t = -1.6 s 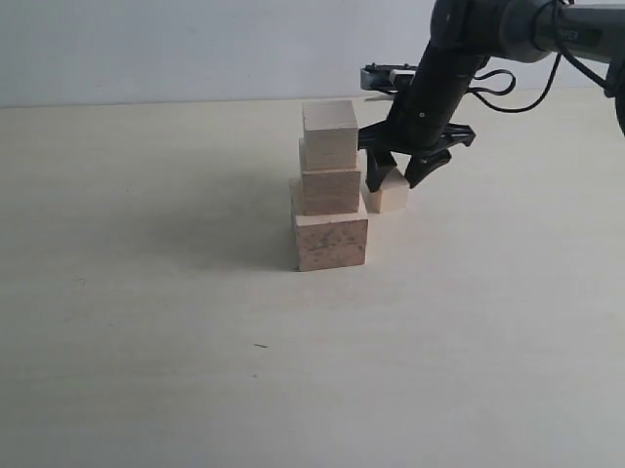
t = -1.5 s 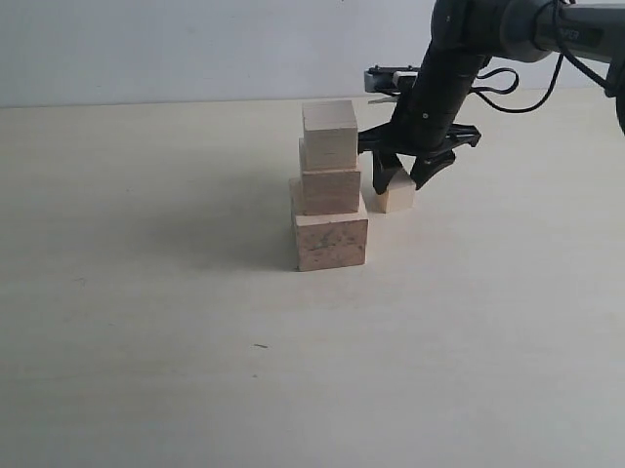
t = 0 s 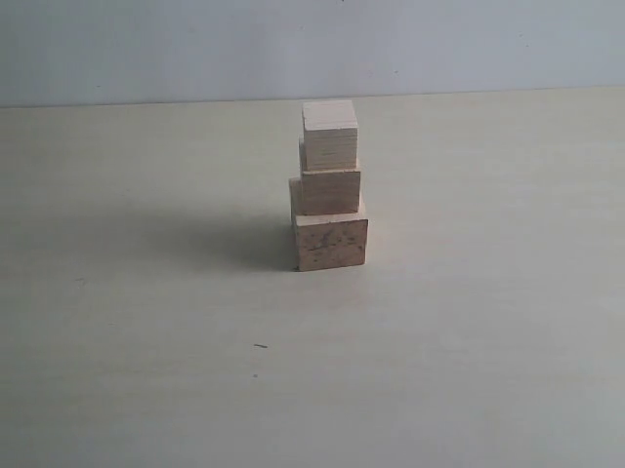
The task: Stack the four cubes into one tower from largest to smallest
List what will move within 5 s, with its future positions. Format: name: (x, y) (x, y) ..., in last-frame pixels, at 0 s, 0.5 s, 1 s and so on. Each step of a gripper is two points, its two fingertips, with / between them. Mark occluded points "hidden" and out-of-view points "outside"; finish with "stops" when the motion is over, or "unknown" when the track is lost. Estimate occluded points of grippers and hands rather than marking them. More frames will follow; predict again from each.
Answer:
smallest wooden cube: hidden hidden (323, 52) (327, 58) (320, 74) (316, 70) (317, 77) (311, 80) (321, 79) (330, 77) (327, 88)
robot's right gripper: outside (266, 4)/(314, 16) (298, 42)/(347, 47) (303, 52)/(353, 54) (297, 71)/(347, 72) (290, 55)/(341, 58) (301, 70)/(350, 71) (302, 73)/(353, 76) (309, 99)/(359, 100) (291, 68)/(342, 72) (304, 86)/(352, 87)

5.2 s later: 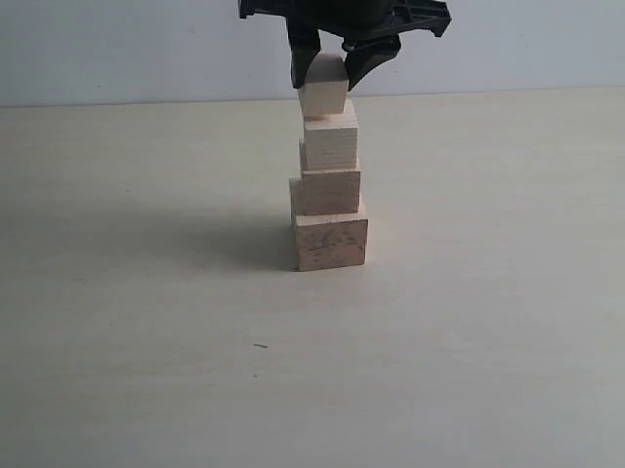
smallest wooden cube: (323, 86) (329, 79) (326, 82) (324, 86) (326, 90) (327, 94) stops
robot's right gripper: (296, 82)/(345, 85) (301, 75)/(350, 79) (293, 82)/(342, 86) (297, 80)/(346, 84) (298, 91)/(347, 95) (298, 91)/(347, 95) (300, 91)/(349, 94) (300, 90)/(349, 95) (295, 89)/(357, 95) outside (478, 26)/(479, 26)

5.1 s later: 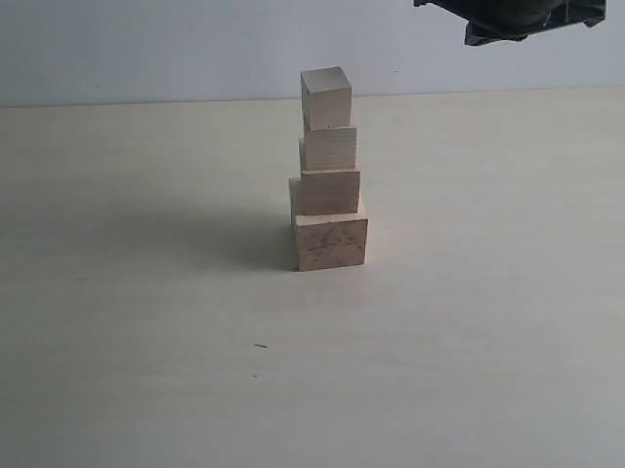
robot's left gripper: outside outside outside (353, 126)/(354, 126) (341, 109)/(342, 109) (326, 144)/(326, 144) (319, 130)/(320, 130) (329, 117)/(330, 117) (324, 115)/(325, 115) (286, 38)/(286, 39) (218, 125)/(218, 125)
robot's right gripper: (473, 35)/(474, 35) (505, 85)/(506, 85) (514, 195)/(515, 195) (467, 224)/(467, 224) (445, 230)/(445, 230) (445, 229)/(446, 229) (443, 227)/(443, 227) (441, 230)/(442, 230) (441, 231)/(441, 231) (422, 205)/(422, 205) (374, 113)/(374, 113)

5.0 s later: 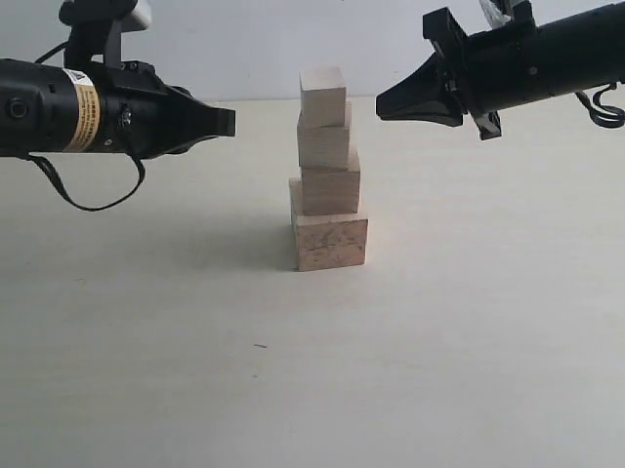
robot's left gripper: (218, 125)/(218, 125) (274, 118)/(274, 118) (277, 129)/(277, 128) (274, 147)/(275, 147) (303, 140)/(303, 140) (272, 135)/(273, 135) (308, 138)/(308, 138) (305, 141)/(305, 141) (299, 139)/(299, 139) (301, 139)/(301, 139) (310, 144)/(310, 144)
robot's right gripper: (374, 113)/(374, 113) (371, 107)/(371, 107) (384, 117)/(384, 117) (393, 135)/(393, 135) (391, 142)/(392, 142) (400, 160)/(400, 161) (400, 161)/(400, 161) (397, 156)/(397, 156) (355, 134)/(355, 134) (360, 134)/(360, 134) (358, 128)/(358, 129)

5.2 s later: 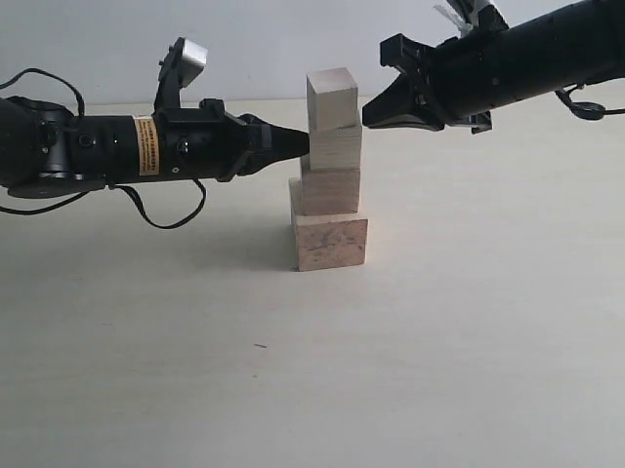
robot's left gripper: (307, 143)/(307, 143) (295, 113)/(296, 113) (301, 84)/(301, 84) (303, 78)/(303, 78) (300, 83)/(300, 83) (300, 83)/(300, 83) (309, 87)/(309, 87) (310, 88)/(310, 88) (310, 85)/(310, 85) (309, 82)/(309, 82) (193, 42)/(194, 42)
robot's right gripper: (364, 119)/(364, 119) (387, 69)/(388, 69) (380, 82)/(380, 82) (385, 77)/(385, 77) (380, 78)/(380, 79) (376, 80)/(376, 80) (361, 88)/(362, 89) (356, 90)/(357, 90) (357, 86)/(357, 86) (355, 87)/(355, 87) (394, 95)/(394, 95)

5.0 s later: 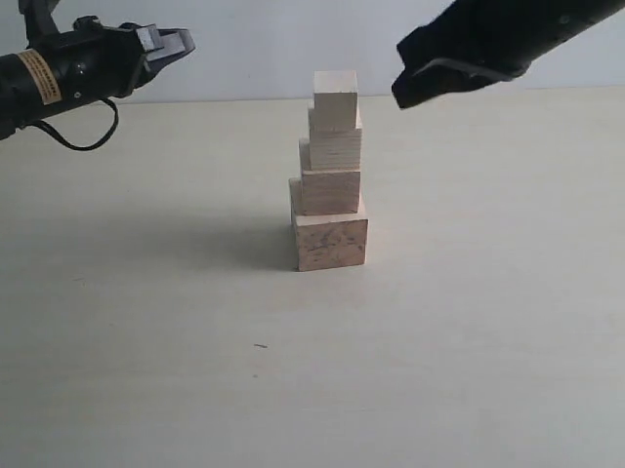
robot's left gripper: (193, 42)/(194, 42) (188, 50)/(188, 50) (189, 52)/(189, 52) (189, 52)/(189, 52) (189, 52)/(189, 52) (189, 52)/(189, 52) (247, 76)/(247, 76) (257, 95)/(258, 95) (257, 95)/(258, 95) (268, 62)/(268, 62) (279, 76)/(279, 76)
robot's right gripper: (394, 95)/(394, 95) (305, 150)/(306, 149) (316, 133)/(316, 133) (317, 115)/(317, 115) (334, 128)/(334, 127) (332, 122)/(332, 122) (393, 122)/(393, 122) (377, 142)/(377, 142) (362, 139)/(362, 139) (391, 56)/(392, 56) (356, 71)/(356, 71)

